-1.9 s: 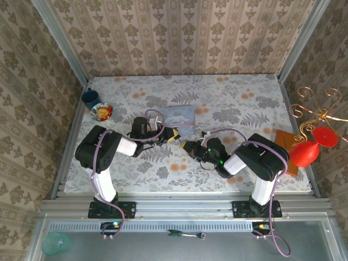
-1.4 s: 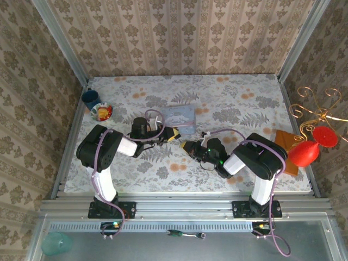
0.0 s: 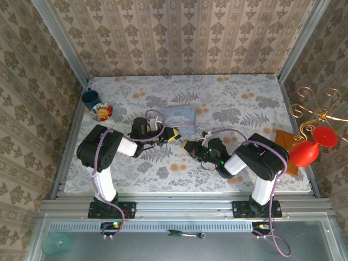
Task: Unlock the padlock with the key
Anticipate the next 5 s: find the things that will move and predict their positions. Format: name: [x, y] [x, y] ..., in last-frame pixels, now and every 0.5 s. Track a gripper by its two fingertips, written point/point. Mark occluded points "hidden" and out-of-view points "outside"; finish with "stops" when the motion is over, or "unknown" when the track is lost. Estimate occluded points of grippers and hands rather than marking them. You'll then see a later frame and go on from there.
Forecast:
small silver key: [181, 142] [181, 142] [181, 141] [183, 139] [183, 138] [184, 137] [184, 136] [184, 135] stops
robot's right gripper: [183, 145]/[183, 145] [183, 144]/[183, 145] [184, 143]/[184, 143] [184, 141]/[184, 141] [183, 140]/[184, 140] [183, 139]/[183, 140] [184, 139]/[184, 139] [185, 136]/[185, 136] [181, 138]/[181, 138] stops

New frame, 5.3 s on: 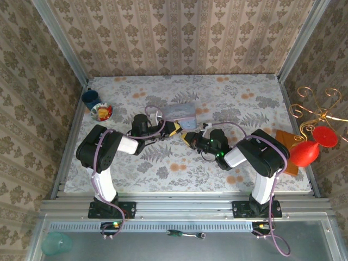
light blue tin box: [179, 117] [180, 117] [181, 116] [181, 116] [181, 116] [181, 119] [181, 122] [180, 125] stops
small black padlock: [179, 129] [179, 129] [179, 128] [179, 128] [179, 128] [177, 132] [174, 138] [172, 143] stops
small silver key: [182, 134] [182, 133] [183, 132] [182, 132] [180, 132] [179, 136] [177, 143] [173, 148] stops
robot's left gripper: [179, 128]/[180, 127] [180, 128]/[180, 127] [181, 127]/[182, 126] [181, 126]/[181, 126] [179, 126]/[179, 126] [180, 128]/[180, 127] [175, 137]/[176, 136] [173, 141]/[174, 140] stops
robot's right gripper: [183, 136]/[183, 136] [183, 135]/[183, 136] [184, 133]/[184, 133] [183, 133]/[183, 133] [181, 133]/[181, 133] [181, 135]/[181, 135] [181, 137]/[186, 141] [170, 157]/[181, 150] [166, 163]/[174, 153] [173, 154]/[177, 150] [175, 149]/[178, 147]

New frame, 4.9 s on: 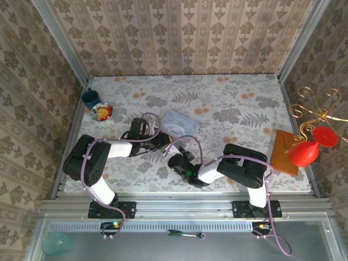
small black padlock: [171, 143] [170, 142] [172, 141] [174, 144] [177, 145] [179, 146] [180, 148] [181, 149] [187, 142] stops
small silver key: [172, 148] [172, 147] [173, 146] [176, 149] [178, 151] [181, 152] [182, 154] [183, 155] [189, 146] stops
robot's left gripper: [171, 141]/[172, 141] [171, 141]/[172, 140] [172, 140]/[172, 139] [174, 142]/[175, 141] [171, 143]/[175, 142] [168, 141]/[173, 139] [164, 136]/[171, 135] [162, 130]/[170, 130] [165, 132]/[174, 133] [163, 133]/[171, 134] [161, 133]/[169, 133]
robot's right gripper: [176, 150]/[178, 148] [174, 148]/[176, 147] [175, 147]/[176, 147] [177, 150]/[177, 150] [180, 152]/[180, 152] [182, 154]/[183, 153] [184, 158]/[188, 156] [181, 157]/[189, 154] [188, 143]/[196, 141] stops

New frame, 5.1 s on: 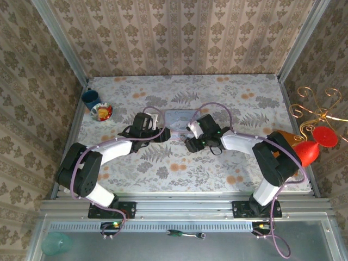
light blue tin box: [182, 124] [181, 123] [181, 123] [181, 123] [182, 122] [183, 120] [184, 117] [185, 115] [186, 114] [186, 114] [184, 116]
small black padlock: [186, 140] [184, 138] [185, 137] [186, 137] [187, 136] [189, 132] [191, 129] [194, 126] [195, 123] stops
small silver key: [188, 144] [186, 142] [187, 142] [187, 141] [188, 141] [190, 137] [192, 134] [195, 131] [196, 128] stops
robot's left gripper: [161, 133]/[169, 133] [162, 132]/[170, 132] [160, 133]/[169, 133] [160, 133]/[168, 132] [158, 121]/[168, 120] [162, 120]/[171, 119] [164, 120]/[174, 120] stops
robot's right gripper: [188, 146]/[196, 140] [186, 144]/[194, 139] [185, 142]/[189, 140] [187, 145]/[188, 144] [189, 143]/[190, 143] [189, 141]/[190, 141] [191, 135]/[193, 135] [193, 133]/[195, 134] [193, 126]/[194, 126] [198, 124]/[200, 125] [199, 124]/[201, 124]

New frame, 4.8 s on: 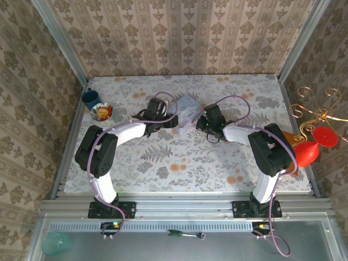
light blue tin box: [186, 114] [181, 120] stops
small black padlock: [199, 121] [194, 122] [191, 141] [186, 158] [185, 160] stops
small silver key: [200, 126] [194, 128] [192, 146] [186, 163] [184, 165] stops
robot's left gripper: [166, 120]/[175, 121] [156, 128]/[168, 128] [141, 123]/[156, 124] [127, 131]/[144, 132] [129, 136]/[147, 140] [129, 137]/[147, 140] [126, 138]/[145, 140] [107, 136]/[128, 133] [107, 128]/[127, 128] [108, 126]/[127, 127] [104, 124]/[123, 123]
robot's right gripper: [199, 124]/[201, 124] [193, 129]/[194, 129] [191, 148]/[193, 148] [186, 165]/[188, 165] [183, 166]/[185, 166] [186, 163]/[191, 162] [189, 155]/[207, 150] [213, 135]/[233, 129] [227, 136]/[247, 130] [222, 136]/[240, 128] [221, 128]/[240, 120]

